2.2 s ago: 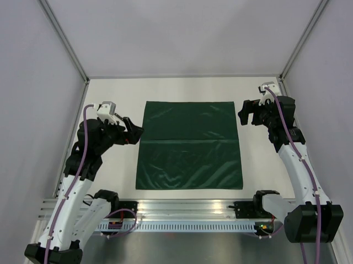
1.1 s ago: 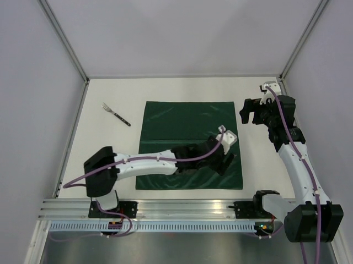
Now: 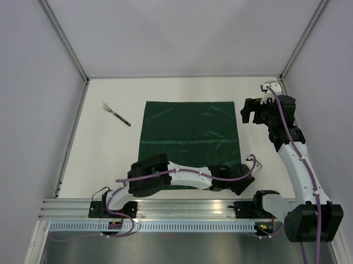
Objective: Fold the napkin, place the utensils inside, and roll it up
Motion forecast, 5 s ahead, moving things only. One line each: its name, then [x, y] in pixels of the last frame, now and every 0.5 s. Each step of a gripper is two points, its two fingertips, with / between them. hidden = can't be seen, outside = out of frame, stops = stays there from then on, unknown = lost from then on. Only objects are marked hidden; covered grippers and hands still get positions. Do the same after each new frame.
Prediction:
dark green cloth napkin: [190, 146] [190, 146] [190, 146] [190, 146] [190, 146] [190, 147] [191, 147] [191, 148] [191, 147] [182, 141] [177, 136]
robot's left gripper: [240, 182]/[245, 188] [242, 186]/[242, 186] [242, 185]/[245, 189] [241, 186]/[246, 193] [240, 184]/[246, 192] [240, 184]/[245, 191] [242, 186]/[242, 186] [245, 187]/[245, 187] [234, 163]/[234, 163] [197, 125]/[197, 125] [170, 111]/[170, 111]

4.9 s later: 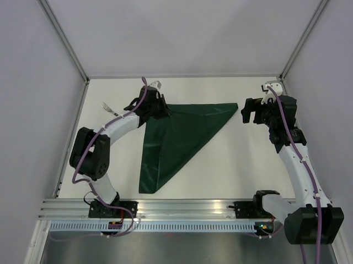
fork with black handle: [116, 114] [116, 114] [116, 114] [116, 114] [116, 114] [116, 114] [116, 114] [116, 114] [117, 115] [117, 115] [137, 116]
robot's left gripper: [172, 113]/[172, 113] [164, 107]/[164, 107] [160, 104]/[160, 104] [157, 101]/[157, 101] [156, 100]/[156, 100] [153, 103]/[157, 101] [124, 106]/[133, 100] [114, 116]/[121, 110] [112, 121]/[118, 116] [116, 118]/[116, 118] [147, 103]/[147, 103]

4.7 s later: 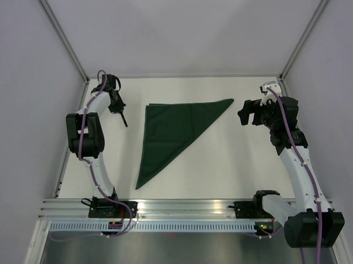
fork with black handle: [120, 111] [153, 120] [180, 130] [189, 137] stops
robot's left gripper: [122, 112]/[122, 112] [168, 114]/[168, 114] [180, 134]/[180, 134] [188, 139]/[188, 139] [189, 140]/[189, 140] [189, 140]/[189, 140] [190, 141]/[190, 141] [188, 140]/[192, 142] [183, 122]/[192, 127] [118, 90]/[131, 88] [107, 106]/[119, 104]
robot's right gripper: [239, 112]/[258, 108] [239, 112]/[257, 108] [239, 112]/[257, 108] [239, 112]/[257, 108] [239, 112]/[257, 108] [239, 112]/[257, 108] [239, 112]/[257, 109] [239, 112]/[257, 109] [234, 114]/[251, 109] [177, 158]/[184, 143] [152, 191]/[151, 175]

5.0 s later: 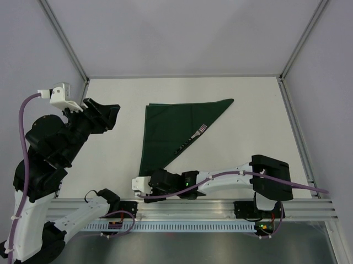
dark green cloth napkin: [174, 132] [174, 132] [174, 132] [174, 132] [175, 129] [178, 126] [180, 123] stops
robot's left gripper: [107, 106]/[119, 104] [104, 109]/[116, 107] [105, 113]/[117, 110] [106, 114]/[118, 112] [112, 111]/[124, 110] [123, 108]/[134, 106] [131, 108]/[143, 107] [137, 109]/[148, 109] [143, 112]/[154, 111] [145, 114]/[156, 113] [146, 115]/[157, 114]
robot's right gripper: [152, 191]/[151, 175] [143, 192]/[142, 179] [139, 187]/[138, 180] [138, 183]/[138, 183] [144, 159]/[144, 159] [173, 129]/[173, 129] [194, 126]/[194, 126] [200, 124]/[200, 124] stops

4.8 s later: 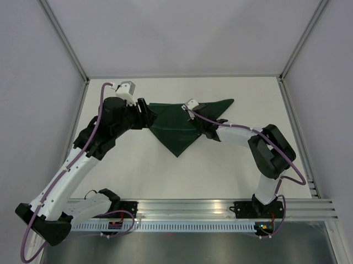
dark green cloth napkin: [181, 122] [181, 122] [181, 122] [181, 122] [181, 122] [181, 122] [180, 122] [177, 125] [175, 128] stops
robot's left gripper: [146, 115]/[156, 115] [147, 116]/[157, 116] [147, 116]/[158, 116] [148, 117]/[159, 117] [149, 118]/[159, 117] [149, 119]/[160, 119] [149, 119]/[160, 119] [146, 118]/[156, 117] [141, 117]/[151, 116] [140, 118]/[151, 117] [143, 124]/[153, 122]
robot's right gripper: [201, 124]/[201, 124] [202, 123]/[209, 118] [221, 101]/[231, 100] [230, 105]/[238, 108] [227, 102]/[231, 105] [228, 105]/[228, 105] [225, 94]/[225, 94] [191, 114]/[191, 114] [177, 141]/[177, 141] [177, 149]/[178, 146] [179, 140]/[181, 136]

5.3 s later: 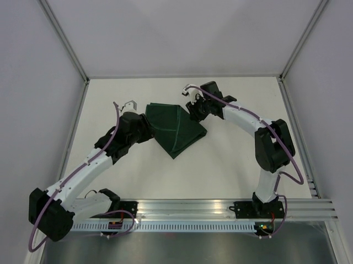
dark green cloth napkin: [174, 129] [174, 129] [175, 129] [181, 129] [183, 130] [185, 131] stops
robot's left gripper: [149, 132]/[155, 129] [147, 137]/[152, 135] [148, 137]/[153, 134] [155, 128]/[160, 126] [163, 122]/[168, 120] [159, 114]/[167, 111] [147, 101]/[156, 98] [138, 106]/[148, 104] [136, 109]/[146, 107] [137, 111]/[147, 109] [138, 112]/[148, 110]
robot's right gripper: [191, 119]/[194, 115] [195, 126]/[198, 124] [196, 127]/[199, 125] [200, 137]/[203, 135] [205, 147]/[207, 145] [205, 138]/[209, 136] [204, 133]/[211, 125] [192, 150]/[196, 139] [186, 162]/[188, 149] [186, 160]/[187, 148] [185, 155]/[186, 149]

